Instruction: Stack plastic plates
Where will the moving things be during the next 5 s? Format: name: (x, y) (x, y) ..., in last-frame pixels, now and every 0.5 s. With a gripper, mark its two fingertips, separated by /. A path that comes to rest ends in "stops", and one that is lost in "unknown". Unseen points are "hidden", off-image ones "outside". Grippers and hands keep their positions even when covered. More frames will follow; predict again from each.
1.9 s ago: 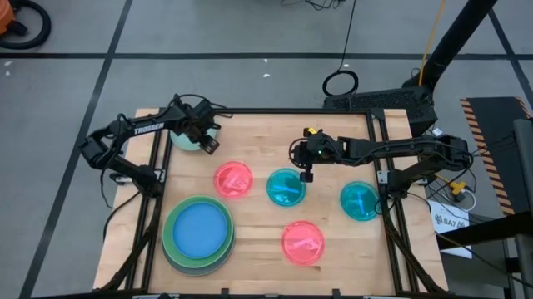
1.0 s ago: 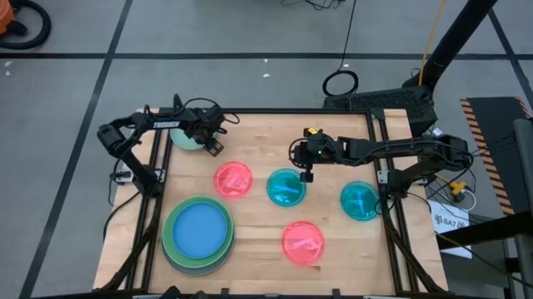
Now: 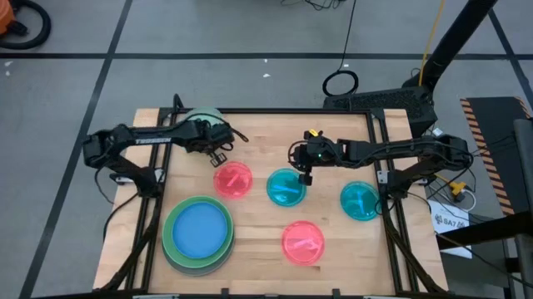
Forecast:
pale green plate: (201, 127) (210, 153) (211, 180) (207, 197) (202, 213) (200, 222) (200, 224) stops
robot's left gripper: (212, 142)/(212, 143) (217, 169)/(217, 170) (208, 212)/(208, 212) (206, 240)/(207, 241) (205, 243)/(205, 244) (202, 244)/(203, 245) (201, 242)/(203, 248) (209, 232)/(211, 241) (225, 196)/(226, 204) (224, 165)/(225, 173) (227, 143)/(231, 151)
robot's right gripper: (288, 161)/(289, 156) (288, 165)/(289, 160) (287, 164)/(287, 159) (284, 162)/(284, 156) (283, 161)/(284, 156) (283, 161)/(284, 156) (283, 161)/(284, 156) (283, 161)/(284, 156) (285, 163)/(286, 158) (294, 172)/(296, 168) (289, 176)/(292, 173)

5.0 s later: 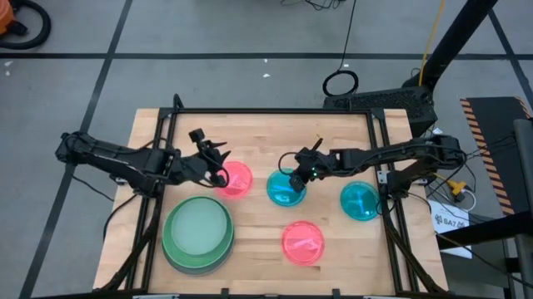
translucent teal plate: (286, 187) (286, 187) (286, 187) (286, 187) (282, 189) (281, 190) (279, 189) (277, 186) (259, 185) (236, 194) (220, 206)
robot's left gripper: (227, 143)/(231, 151) (227, 142)/(231, 150) (223, 142)/(228, 149) (221, 143)/(226, 150) (220, 146)/(224, 153) (220, 146)/(224, 153) (220, 146)/(224, 153) (219, 145)/(224, 152) (219, 144)/(223, 152) (216, 141)/(221, 148) (212, 140)/(218, 147)
robot's right gripper: (289, 176)/(292, 173) (309, 178)/(312, 176) (304, 174)/(308, 172) (298, 176)/(301, 174) (294, 179)/(297, 177) (290, 180)/(293, 177) (290, 178)/(291, 178) (289, 172)/(289, 172) (271, 169)/(271, 169) (246, 174)/(246, 174) (227, 186)/(227, 186)

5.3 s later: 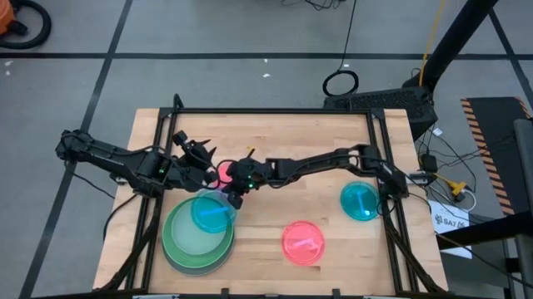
translucent teal plate: (213, 212) (213, 210) (207, 218) (200, 227) stops
robot's left gripper: (211, 140)/(216, 147) (211, 140)/(216, 147) (211, 140)/(216, 147) (212, 142)/(217, 149) (215, 147)/(220, 154) (219, 147)/(224, 154) (225, 145)/(230, 151) (233, 155)/(238, 161) (229, 166)/(231, 172) (226, 159)/(227, 165) (228, 156)/(229, 163)
robot's right gripper: (222, 190)/(222, 190) (222, 190)/(222, 189) (221, 191)/(223, 188) (229, 191)/(230, 185) (273, 192)/(273, 187) (295, 185)/(294, 180) (311, 160)/(312, 155) (325, 163)/(326, 157) stops

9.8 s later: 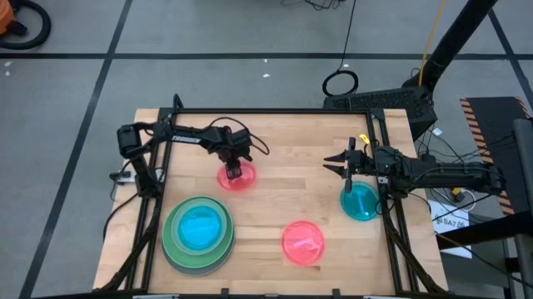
translucent pink plate: (236, 174) (236, 172) (240, 180) (245, 187) (249, 189) stops
robot's left gripper: (234, 160)/(235, 166) (235, 162)/(235, 164) (234, 165)/(234, 166) (242, 165)/(242, 166) (247, 167)/(248, 169) (257, 176)/(257, 178) (242, 179)/(243, 180) (240, 178)/(240, 179) (239, 173)/(240, 174) (239, 173)/(241, 177) (241, 169)/(244, 178)

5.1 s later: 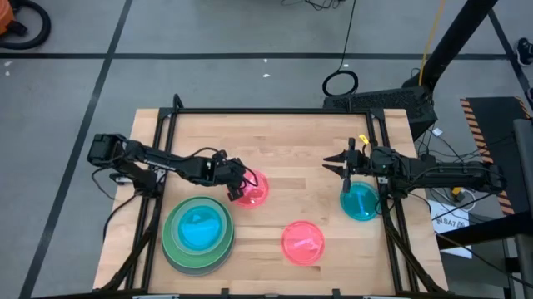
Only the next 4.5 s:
robot's left gripper: (238, 170)/(242, 178) (235, 168)/(239, 176) (236, 169)/(240, 177) (239, 171)/(243, 179) (239, 172)/(243, 180) (239, 176)/(241, 179) (241, 175)/(242, 176) (241, 175)/(241, 175) (243, 167)/(243, 167) (240, 170)/(240, 170)

